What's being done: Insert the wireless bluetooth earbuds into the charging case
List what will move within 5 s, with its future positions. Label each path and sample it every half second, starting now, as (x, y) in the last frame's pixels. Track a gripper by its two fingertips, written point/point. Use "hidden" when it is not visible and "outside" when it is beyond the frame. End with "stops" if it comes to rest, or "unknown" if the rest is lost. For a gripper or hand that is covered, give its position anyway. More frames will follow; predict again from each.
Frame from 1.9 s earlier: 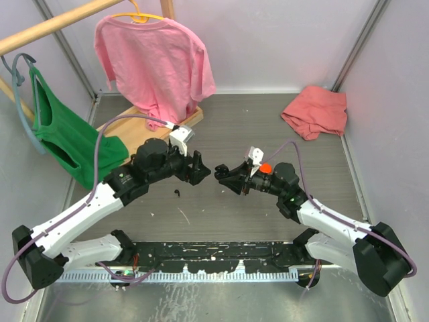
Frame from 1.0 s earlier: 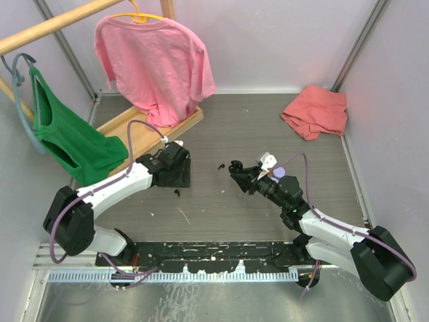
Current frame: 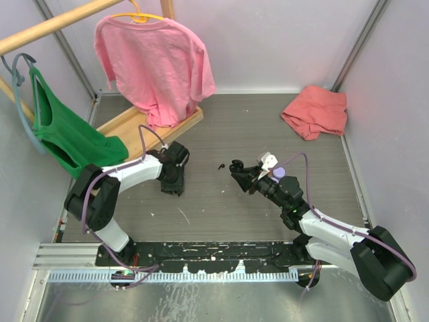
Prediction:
black charging case: (237, 166) (237, 166) (232, 172) (224, 176) (220, 174) (219, 169) stops
black earbud: (178, 193) (178, 193) (182, 192) (189, 182) (200, 172) (213, 169) hidden hidden hidden hidden hidden
robot's left gripper: (172, 193)/(180, 193) (176, 192)/(179, 192) (180, 192)/(183, 192) (186, 179)/(189, 179) (197, 169)/(200, 169) (209, 166)/(211, 167) (215, 166)/(218, 167) (217, 164)/(220, 166) (217, 163)/(220, 164) (216, 165)/(219, 166) (215, 167)/(218, 168)
robot's right gripper: (232, 173)/(237, 169) (232, 173)/(237, 169) (229, 180)/(232, 176) (221, 185)/(224, 180) (218, 181)/(220, 176) (215, 177)/(218, 172) stops

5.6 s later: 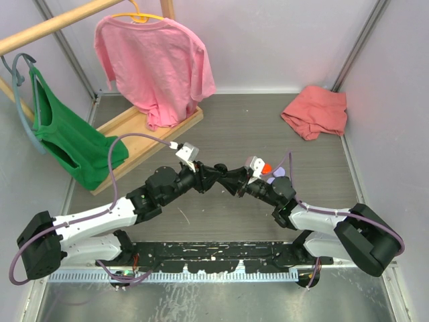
black charging case: (221, 170) (222, 168) (222, 168) (222, 169) (220, 172) (218, 176) (217, 179) (225, 169) (237, 161) (248, 161) (249, 160)
robot's left gripper: (216, 170)/(221, 173) (214, 169)/(224, 175) (214, 167)/(224, 174) (219, 167)/(228, 173) (220, 170)/(226, 174) (220, 171)/(225, 177) (222, 174)/(227, 184) (209, 164)/(218, 174) (207, 160)/(220, 166) (216, 157)/(227, 162) (218, 162)/(226, 167)
robot's right gripper: (217, 177)/(220, 172) (219, 175)/(222, 170) (218, 176)/(222, 170) (218, 177)/(221, 171) (217, 180)/(220, 174) (215, 183)/(217, 177) (212, 187)/(213, 181) (219, 173)/(223, 168) (235, 168)/(240, 165) (243, 167)/(248, 164) (243, 166)/(249, 163)

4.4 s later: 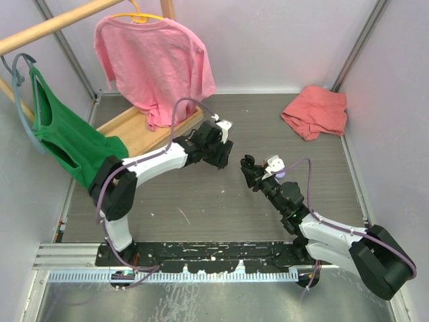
black earbud: (221, 166) (220, 167) (218, 167) (205, 177) (186, 193) (184, 197) stops
robot's left gripper: (215, 157)/(227, 163) (218, 161)/(227, 166) (219, 163)/(224, 166) (204, 174)/(207, 175) (183, 192)/(188, 193) (183, 194)/(191, 195) (183, 192)/(191, 194) (182, 194)/(189, 196) stops

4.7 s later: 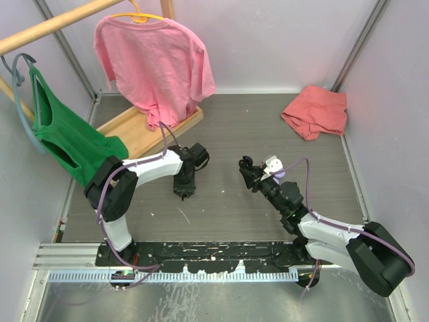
black charging case: (246, 162) (245, 162) (245, 163) (244, 163) (244, 163) (244, 163) (243, 163) (239, 166) (233, 168) (225, 168) (221, 167)
black earbud: (183, 197) (183, 197) (183, 197) (183, 197) (183, 197) (183, 197) (183, 197) (183, 193) hidden hidden (214, 162)
robot's left gripper: (181, 195)/(187, 195) (181, 196)/(187, 196) (181, 197)/(187, 196) (181, 194)/(187, 193) (181, 194)/(187, 193) (181, 195)/(187, 194) (183, 195)/(186, 194) (181, 192)/(184, 192) (187, 178)/(190, 177) (193, 162)/(196, 162) (208, 159)/(210, 161)
robot's right gripper: (241, 168)/(246, 165) (240, 169)/(246, 165) (240, 170)/(245, 166) (239, 170)/(244, 167) (239, 170)/(244, 167) (239, 170)/(244, 167) (239, 170)/(244, 167) (235, 173)/(240, 169) (228, 177)/(232, 173) (221, 175)/(225, 171) (217, 175)/(220, 170)

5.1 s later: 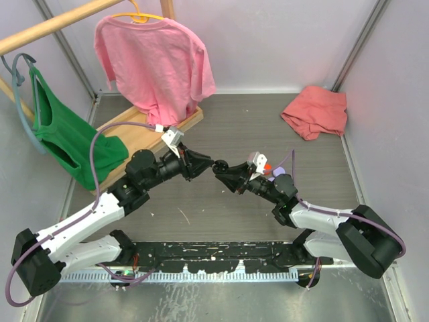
robot's left gripper: (211, 158)/(213, 160) (219, 161)/(220, 164) (219, 164)/(221, 166) (219, 163)/(221, 166) (219, 163)/(221, 165) (219, 161)/(221, 164) (219, 161)/(220, 164) (219, 161)/(221, 164) (219, 163)/(221, 166) (218, 165)/(220, 168) (217, 166)/(221, 173)

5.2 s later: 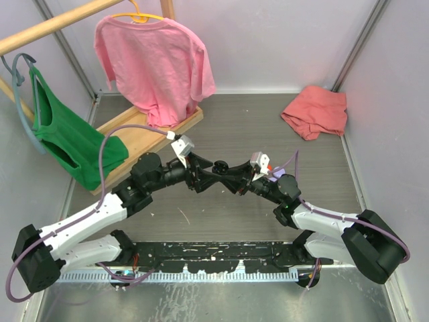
black charging case: (220, 168) (222, 166) (223, 165) (224, 164) (223, 165) (219, 169) (216, 174) (224, 176) (239, 175) (254, 174) (259, 178)
robot's left gripper: (213, 164)/(221, 176) (201, 159)/(217, 172) (204, 159)/(224, 171) (198, 157)/(219, 167) (196, 156)/(217, 165) (201, 159)/(215, 168) (218, 170)/(224, 175) (220, 169)/(223, 174) (188, 164)/(205, 171) (146, 166)/(171, 172) (137, 165)/(163, 171)
robot's right gripper: (216, 175)/(219, 170) (217, 173)/(220, 168) (218, 173)/(221, 167) (219, 172)/(222, 167) (219, 173)/(222, 168) (215, 178)/(217, 172) (211, 181)/(213, 174) (210, 185)/(211, 179) (218, 181)/(221, 177) (250, 176)/(255, 176) (256, 180)/(265, 182)

